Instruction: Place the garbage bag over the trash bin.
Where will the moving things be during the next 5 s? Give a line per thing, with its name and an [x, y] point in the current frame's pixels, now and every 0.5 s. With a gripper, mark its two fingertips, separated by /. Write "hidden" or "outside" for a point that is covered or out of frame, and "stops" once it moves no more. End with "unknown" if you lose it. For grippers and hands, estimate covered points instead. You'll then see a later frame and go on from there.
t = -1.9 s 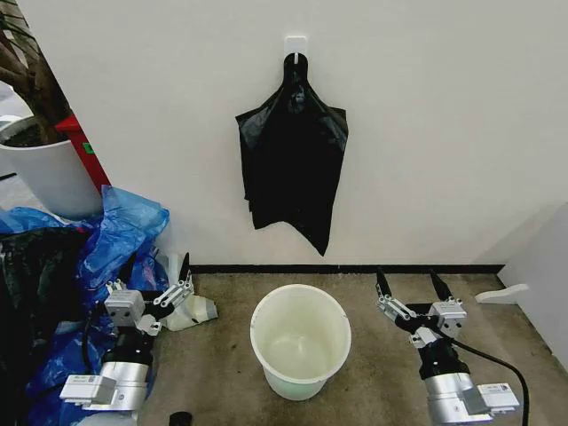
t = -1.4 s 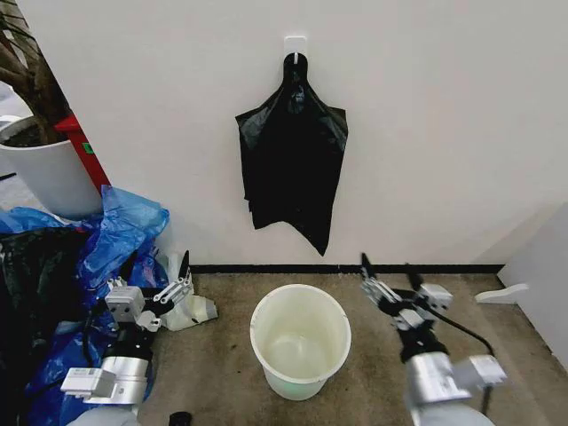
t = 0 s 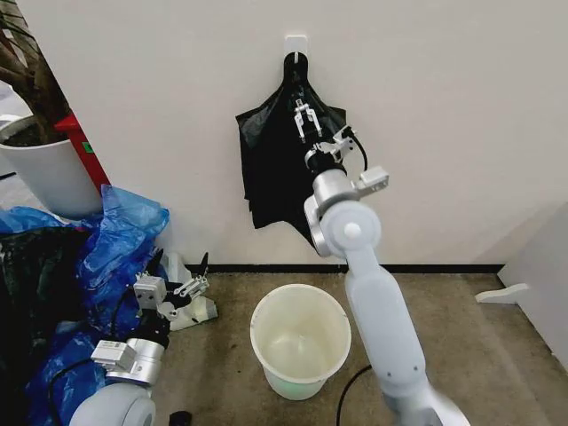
robot's right gripper: [306, 129]/[297, 96] [309, 122]/[299, 89] [301, 110]/[290, 76] [298, 110]/[288, 81] [295, 99]/[291, 89] [294, 103]/[294, 103] [275, 137]/[275, 137] [271, 180]/[271, 180] [277, 215]/[277, 215] [281, 241]/[281, 241] [286, 249]/[286, 249]

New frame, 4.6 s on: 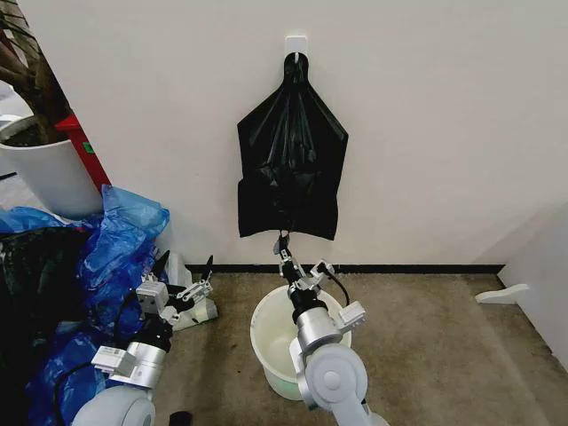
robot's left gripper: [168, 254]/[209, 258] [168, 253]/[209, 258] [167, 254]/[208, 258] [166, 254]/[207, 258] [177, 236]/[216, 242] [184, 168]/[225, 180] [213, 142]/[252, 152] [249, 142]/[287, 153] [245, 145]/[277, 155] [255, 159]/[268, 164] [260, 165]/[261, 165]
robot's right gripper: [281, 243]/[281, 243] [287, 250]/[287, 250] [288, 251]/[288, 251] [300, 235]/[300, 235] [314, 213]/[314, 213] [308, 214]/[308, 214] [310, 215]/[310, 215] [314, 218]/[314, 218] stops

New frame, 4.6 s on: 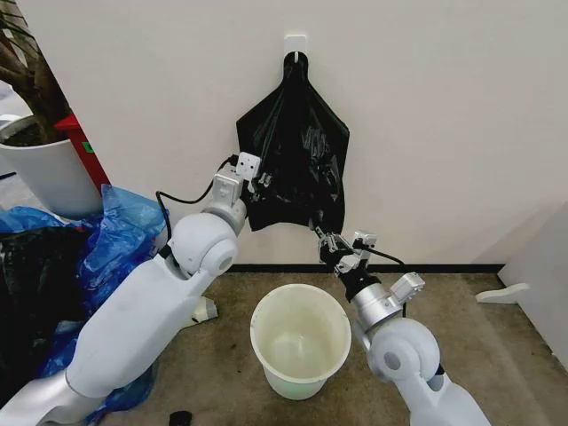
black garbage bag: [294, 162] [292, 162] [291, 162] [289, 163] [287, 164] [286, 164] [285, 164] [286, 165] [290, 170] [301, 196] [318, 233]
robot's left gripper: [257, 164]/[266, 166] [258, 160]/[258, 160] [257, 150]/[257, 150] [257, 152]/[258, 152] [259, 153]/[259, 153] [256, 150]/[256, 150] [250, 149]/[250, 149] [246, 155]/[246, 155] [246, 179]/[246, 179] [272, 205]/[272, 205] [283, 258]/[283, 258]
robot's right gripper: [313, 218]/[313, 218] [315, 218]/[315, 218] [324, 219]/[315, 218] [360, 177]/[333, 175] [349, 169]/[319, 157] [348, 177]/[319, 166] [334, 179]/[316, 172] [329, 174]/[326, 173] [331, 196]/[331, 196] [327, 193]/[327, 193] [380, 226]/[380, 226]

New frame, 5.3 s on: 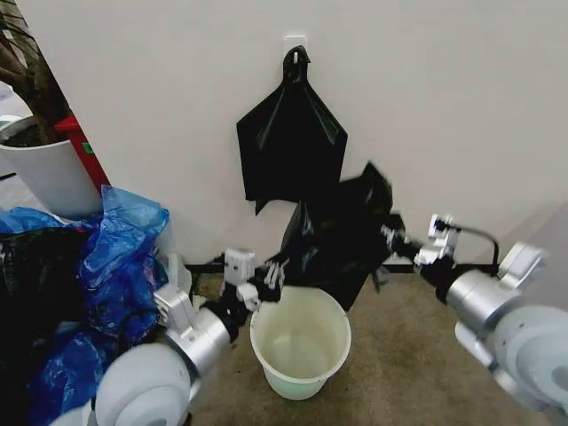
black garbage bag: [330, 242] [330, 191] [327, 233] [304, 291] [314, 291] [323, 291] [324, 294] [313, 305] [307, 322] [304, 330] [301, 337]
robot's left gripper: [290, 249]/[290, 249] [299, 195]/[300, 195] [289, 229]/[289, 229] [284, 243]/[284, 243] [304, 228]/[304, 228] [326, 250]/[326, 250] [314, 262]/[314, 262] [288, 282]/[288, 282] [271, 309]/[271, 309] [286, 328]/[287, 328] [257, 333]/[257, 333]
robot's right gripper: [376, 222]/[376, 221] [353, 200]/[353, 200] [375, 212]/[375, 212] [350, 260]/[349, 260] [358, 246]/[357, 246] [372, 263]/[372, 263] [361, 284]/[361, 284] [345, 296]/[345, 296] [335, 341]/[335, 341] [327, 344]/[326, 344] [335, 356]/[335, 356]

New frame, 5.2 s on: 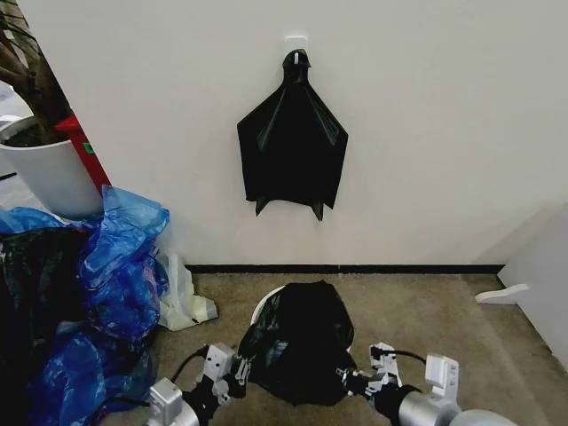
robot's left gripper: [258, 346]/[258, 346] [244, 349]/[244, 349] [243, 344]/[243, 344] [241, 346]/[241, 346] [238, 341]/[248, 346] [228, 344]/[254, 363] [221, 335]/[254, 353] [202, 320]/[234, 333] [203, 336]/[233, 349] [214, 322]/[244, 336] [217, 308]/[246, 320]
robot's right gripper: [330, 367]/[330, 367] [337, 381]/[337, 381] [348, 380]/[348, 380] [356, 371]/[354, 370] [368, 376]/[347, 368] [383, 390]/[345, 379] [385, 374]/[348, 362] [394, 356]/[358, 337] [403, 372]/[368, 352] [399, 377]/[367, 360] [398, 364]/[367, 350]

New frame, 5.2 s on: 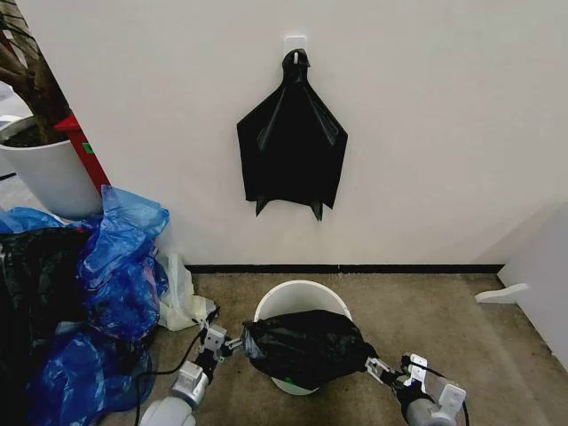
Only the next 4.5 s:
black garbage bag: [306, 348] [299, 349] [294, 351] [295, 351] [293, 349] [292, 348] [292, 346] [289, 338] [291, 339] [298, 346]
robot's left gripper: [219, 311]/[248, 324] [215, 322]/[245, 340] [193, 329]/[224, 348] [188, 324]/[219, 344] [193, 300]/[227, 321] [229, 282]/[259, 304] [244, 286]/[270, 309] [236, 282]/[261, 304] [234, 284]/[259, 306] [236, 272]/[264, 292]
robot's right gripper: [396, 363]/[366, 349] [391, 368]/[357, 352] [380, 389]/[344, 371] [384, 378]/[345, 373] [373, 378]/[336, 370] [358, 373]/[324, 368] [360, 366]/[326, 359] [375, 338]/[345, 327] [383, 311]/[358, 297] [382, 291]/[356, 278]

